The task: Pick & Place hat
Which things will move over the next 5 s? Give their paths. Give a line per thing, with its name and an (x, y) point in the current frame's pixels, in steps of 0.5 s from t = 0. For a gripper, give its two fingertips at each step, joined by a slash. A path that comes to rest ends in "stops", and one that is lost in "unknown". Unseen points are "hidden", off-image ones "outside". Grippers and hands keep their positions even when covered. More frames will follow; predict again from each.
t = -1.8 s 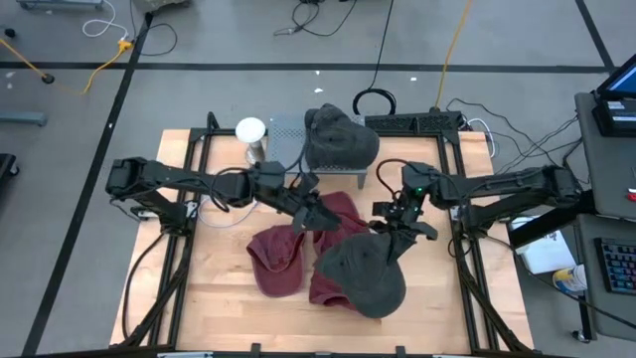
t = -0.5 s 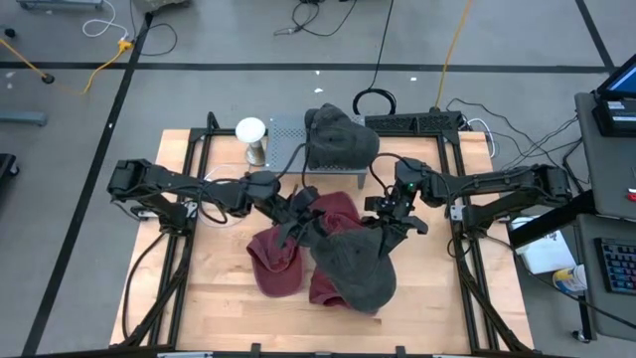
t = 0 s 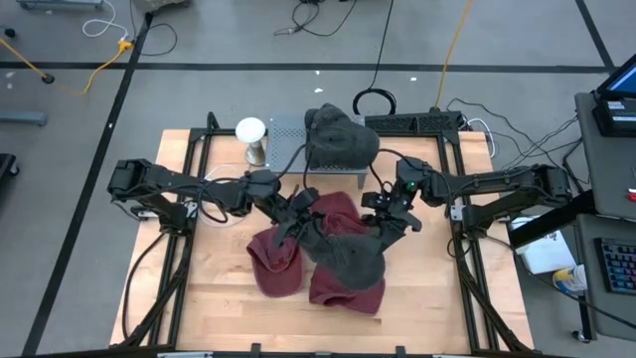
dark gray baseball cap: (347, 260) (348, 237) (343, 199) (338, 165) (334, 132) (333, 112) (336, 113) (340, 115) (342, 119) (342, 125) (341, 130)
robot's left gripper: (332, 250)/(332, 250) (332, 222)/(332, 222) (328, 187)/(328, 187) (330, 155)/(330, 155) (335, 114)/(335, 114) (327, 77)/(327, 77) (339, 74)/(339, 74) (359, 77)/(359, 77) (359, 97)/(359, 97) (346, 109)/(346, 109) (331, 122)/(331, 122)
robot's right gripper: (374, 253)/(370, 253) (387, 238)/(378, 238) (380, 209)/(374, 209) (376, 177)/(374, 174) (391, 173)/(390, 167) (398, 168)/(397, 161) (400, 169)/(399, 161) (401, 174)/(400, 166) stops

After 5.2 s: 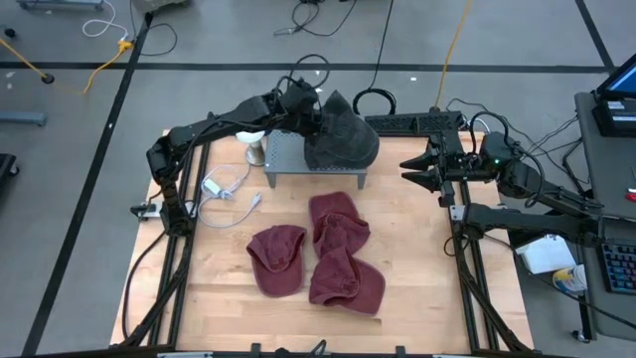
robot's left gripper: (325, 127)/(326, 127) (319, 127)/(322, 128) (316, 126)/(327, 127) (316, 113)/(331, 116) (312, 112)/(322, 119) (298, 157)/(309, 161) (275, 207)/(288, 211) (257, 246)/(277, 249) (248, 276)/(269, 274) (248, 278)/(267, 273) (255, 280)/(271, 275)
robot's right gripper: (401, 174)/(399, 166) (400, 174)/(398, 166) (399, 174)/(398, 166) (399, 174)/(398, 166) (397, 174)/(395, 166) (390, 175)/(389, 167) stops

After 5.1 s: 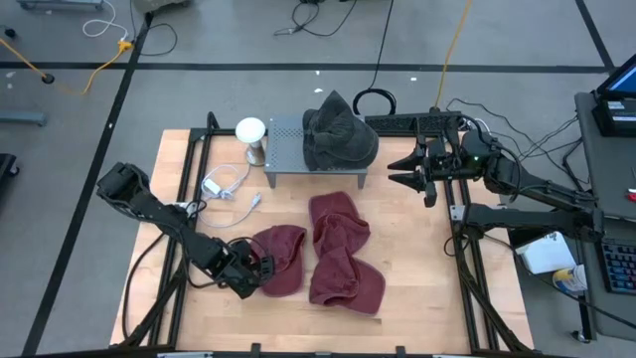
maroon baseball cap: (277, 260) (277, 260) (283, 250) (282, 224) (276, 187) (273, 152) (283, 134) (305, 127) (323, 121) (326, 122) (339, 122)
robot's left gripper: (255, 280)/(271, 275) (259, 278)/(265, 276) (268, 267)/(269, 267) (270, 250)/(270, 250) (269, 216)/(269, 216) (271, 182)/(271, 182) (271, 166)/(272, 166) (285, 153)/(286, 154) (300, 148)/(301, 149) (301, 151)/(303, 152) (307, 161)/(311, 165)
robot's right gripper: (388, 176)/(387, 168) (388, 176)/(387, 168) (388, 177)/(387, 168) (385, 174)/(384, 165) (362, 178)/(362, 167) (342, 171)/(343, 159) (336, 177)/(341, 162) (338, 171)/(346, 155) (344, 157)/(354, 142) (357, 146)/(358, 145) (377, 134)/(377, 133)

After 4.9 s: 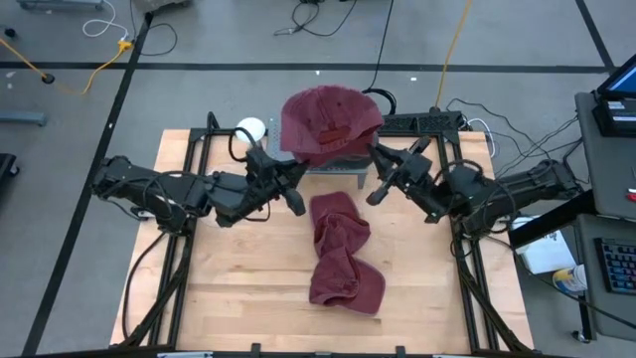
maroon baseball cap: (330, 123) (375, 114) (365, 155) (358, 180) (355, 181) (355, 186) (371, 200) (362, 189) (343, 151) (319, 134) (310, 133)
robot's left gripper: (308, 159)/(310, 161) (303, 172)/(308, 180) (301, 176)/(303, 185) (308, 179)/(303, 183) (329, 185)/(321, 186) (331, 192)/(319, 191) (324, 192)/(322, 192) (310, 179)/(309, 179) (290, 148)/(289, 148) (269, 133)/(269, 133) (259, 131)/(259, 131)
robot's right gripper: (369, 139)/(369, 138) (399, 131)/(399, 131) (393, 160)/(393, 160) (376, 163)/(376, 163) (366, 162)/(366, 162) (364, 166)/(363, 165) (360, 168)/(360, 166) (353, 167)/(349, 150) (366, 161)/(359, 158) (371, 149)/(364, 150) (353, 139)/(348, 141)

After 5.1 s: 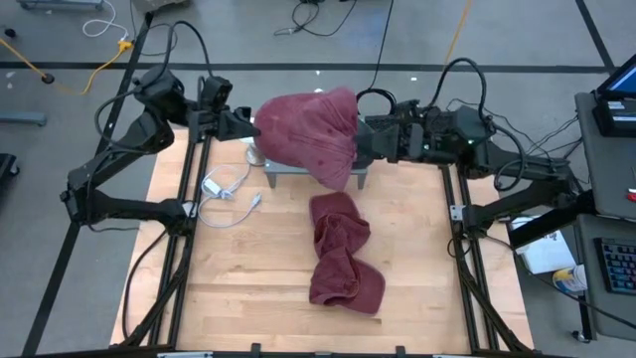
maroon baseball cap: (309, 133) (308, 122) (309, 143) (341, 139) (334, 128) (304, 120) (285, 119) (285, 127) (285, 135) stops
robot's left gripper: (260, 132)/(260, 133) (260, 122)/(259, 123) (261, 131)/(260, 131) (262, 140)/(257, 141) (260, 147)/(255, 147) (248, 135)/(243, 140) (239, 118)/(237, 126) (237, 107)/(238, 115) stops
robot's right gripper: (351, 137)/(345, 139) (350, 147)/(345, 149) (351, 142)/(350, 142) (353, 123)/(353, 124) (331, 102)/(331, 102) (295, 92)/(295, 92) (282, 96)/(282, 96) (276, 106)/(276, 105) (281, 114)/(281, 114) (290, 120)/(291, 119) (301, 119)/(301, 119)

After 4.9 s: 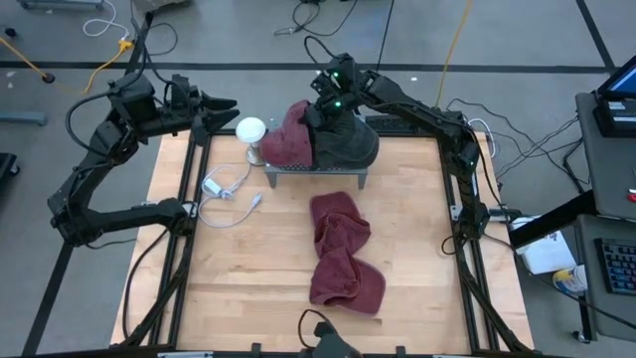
robot's left gripper: (236, 102)/(238, 111) (236, 103)/(238, 111) (236, 102)/(238, 111) (235, 102)/(238, 109) (236, 106)/(238, 111) (237, 110)/(239, 115) (244, 122)/(245, 127) (254, 138)/(256, 143) (263, 146)/(266, 152) stops
robot's right gripper: (300, 121)/(300, 120) (303, 118)/(306, 116) (301, 108)/(308, 102) (304, 146)/(306, 137) (335, 189)/(338, 181) (370, 228)/(373, 219) (374, 249)/(379, 233) (373, 271)/(377, 256) (367, 278)/(372, 266) (367, 279)/(370, 273) (372, 281)/(372, 281)

